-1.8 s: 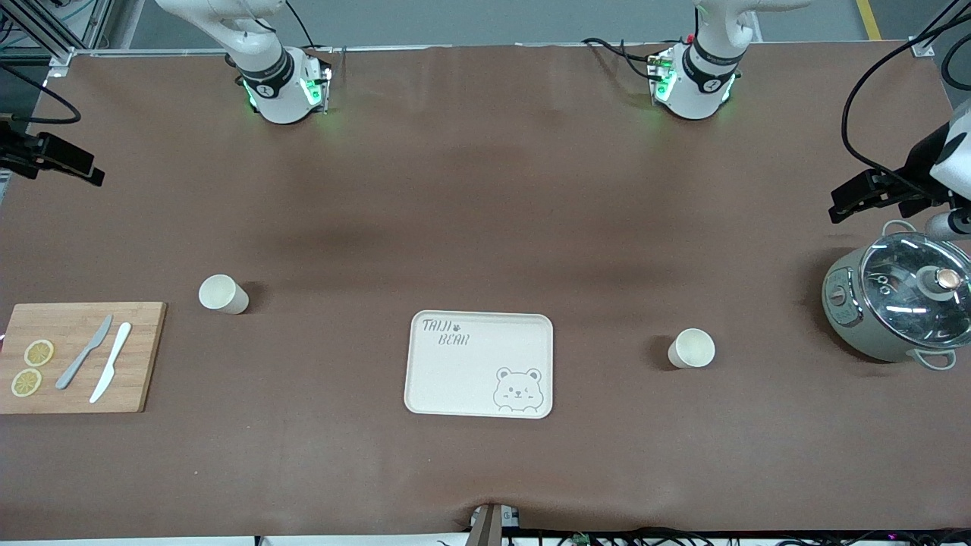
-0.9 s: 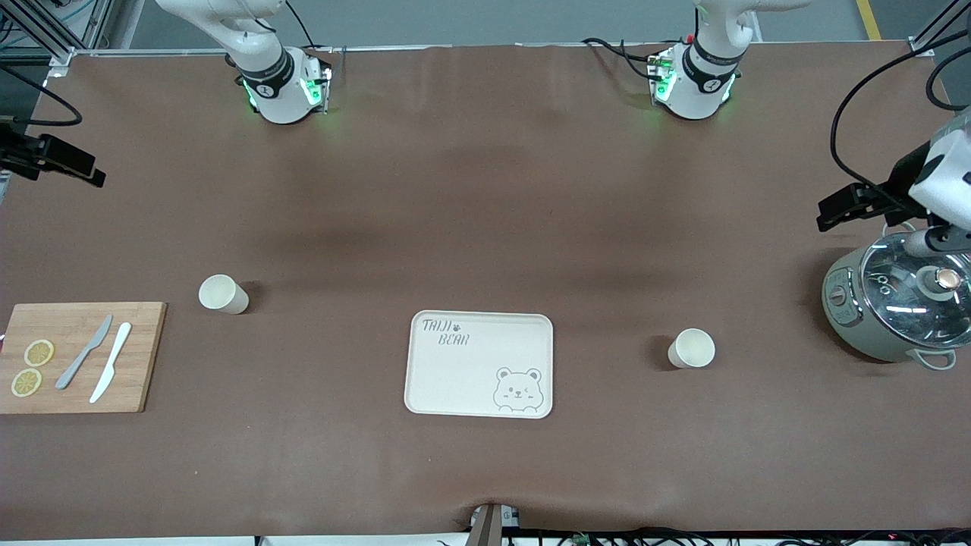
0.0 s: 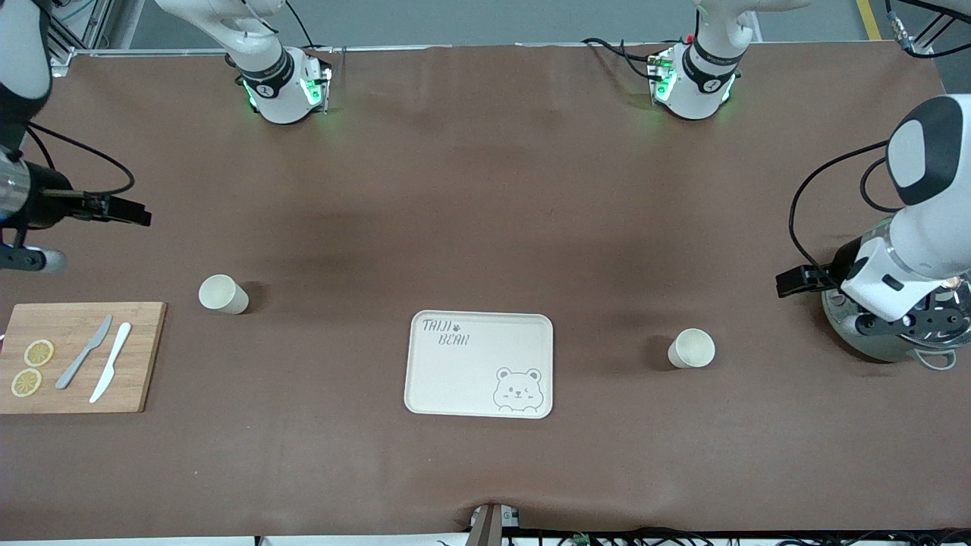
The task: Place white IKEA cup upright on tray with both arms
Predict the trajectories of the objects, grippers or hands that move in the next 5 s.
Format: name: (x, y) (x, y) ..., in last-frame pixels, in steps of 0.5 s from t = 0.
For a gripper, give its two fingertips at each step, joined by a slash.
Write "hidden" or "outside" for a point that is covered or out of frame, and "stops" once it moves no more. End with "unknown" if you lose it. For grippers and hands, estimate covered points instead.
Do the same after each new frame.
white cup: (223, 294) (223, 294) (223, 294) (223, 294) (223, 294) (226, 293) (224, 288) (212, 281) (199, 271) (217, 273) (264, 284)
white cup: (692, 349) (692, 349) (692, 349) (692, 349) (692, 349) (690, 346) (681, 347) (652, 347) (608, 340) (576, 337) (559, 338)
robot's left gripper: (781, 292)/(836, 288) (771, 305)/(823, 301) (739, 329)/(786, 323) (707, 339)/(749, 333) (695, 343)/(726, 338) (702, 342)/(711, 341) (701, 344)/(702, 344) (668, 347)/(670, 347) (624, 339)/(625, 338) (572, 321)/(573, 321) (552, 325)/(554, 324)
robot's right gripper: (92, 214)/(147, 219) (130, 251)/(179, 256) (161, 267)/(206, 272) (173, 273)/(214, 280) (183, 276)/(221, 284) (206, 284)/(221, 287) (212, 284)/(214, 284) (199, 278)/(200, 278) (179, 265)/(180, 265) (185, 261)/(186, 262) (226, 265)/(228, 265)

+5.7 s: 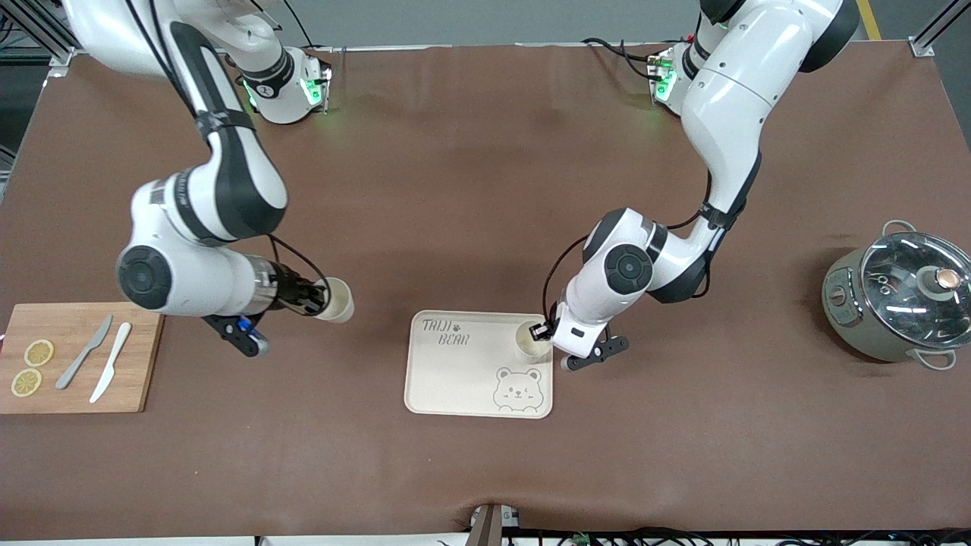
white cup: (332, 300) (370, 314) (409, 328) (429, 335) stops
robot's left gripper: (544, 336)/(545, 335) (537, 348)/(562, 339) (591, 354)/(635, 341) (637, 353)/(684, 340) (693, 339)/(745, 331) (752, 322)/(809, 318) (832, 304)/(895, 304) (847, 293)/(915, 293) (866, 277)/(939, 275) (865, 255)/(939, 256) (841, 233)/(910, 235)
robot's right gripper: (321, 289)/(323, 290) (381, 307)/(383, 309) (424, 322)/(425, 323) (423, 325)/(425, 326) (418, 319)/(433, 335) (372, 294)/(404, 327) (287, 270)/(325, 302) (186, 241)/(232, 258) (104, 217)/(158, 224) (78, 187)/(139, 182) (64, 179)/(128, 176)

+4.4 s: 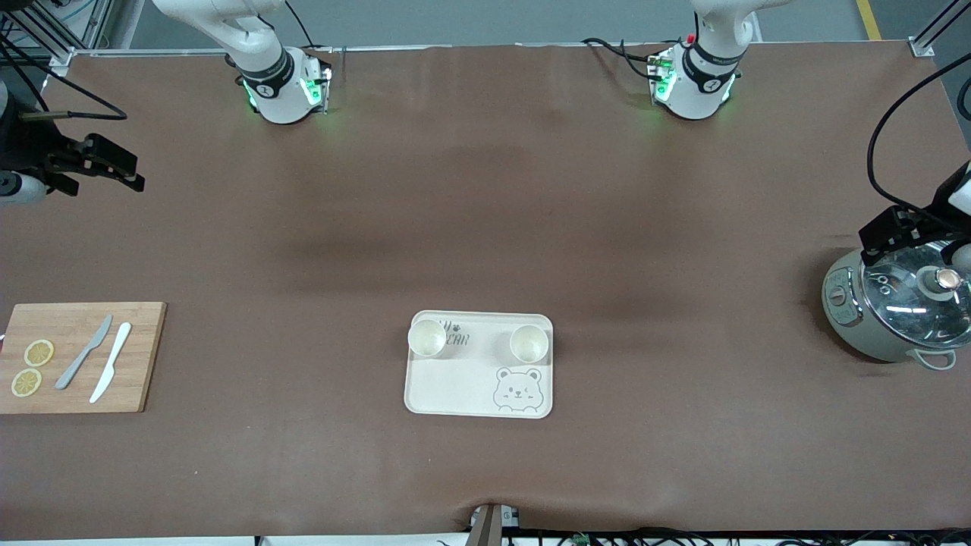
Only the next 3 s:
robot's left gripper: (867, 261)/(941, 259) (847, 240)/(917, 243) (828, 211)/(893, 210) (816, 194)/(880, 192) (815, 193)/(878, 191) (829, 195)/(892, 191) (834, 194)/(898, 190)
robot's right gripper: (80, 190)/(141, 186) (66, 181)/(130, 177) stops

